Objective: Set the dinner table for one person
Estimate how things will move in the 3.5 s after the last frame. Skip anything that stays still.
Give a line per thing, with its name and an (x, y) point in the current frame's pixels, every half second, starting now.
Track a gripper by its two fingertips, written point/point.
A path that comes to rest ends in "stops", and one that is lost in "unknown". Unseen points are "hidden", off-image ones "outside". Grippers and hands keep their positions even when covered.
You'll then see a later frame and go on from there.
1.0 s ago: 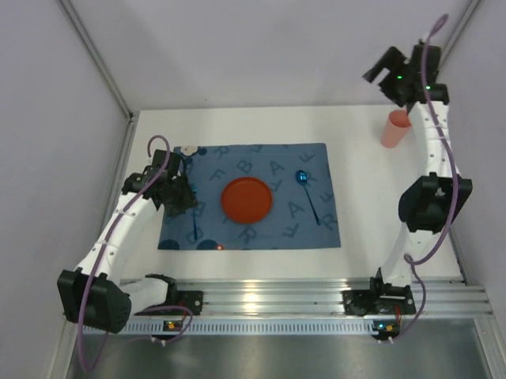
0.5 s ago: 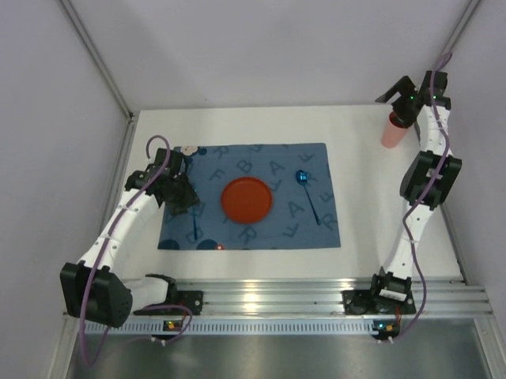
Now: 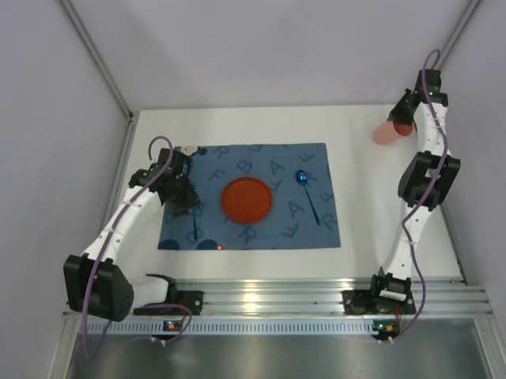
pink plastic cup: (392, 132) (335, 145) (319, 150) (313, 153) stops
robot's left gripper: (188, 212)/(198, 206) (190, 210)/(200, 205) (189, 210)/(199, 205) (187, 212)/(197, 207) (188, 212)/(198, 208) (178, 214)/(204, 203) (177, 220)/(204, 211) (173, 192)/(201, 187)
robot's right gripper: (388, 122)/(388, 122) (340, 133)/(341, 133) (308, 145)/(309, 145) (297, 146)/(306, 147) (283, 146)/(309, 145) (296, 146)/(327, 141) (318, 224)/(341, 226) (310, 218)/(333, 222)

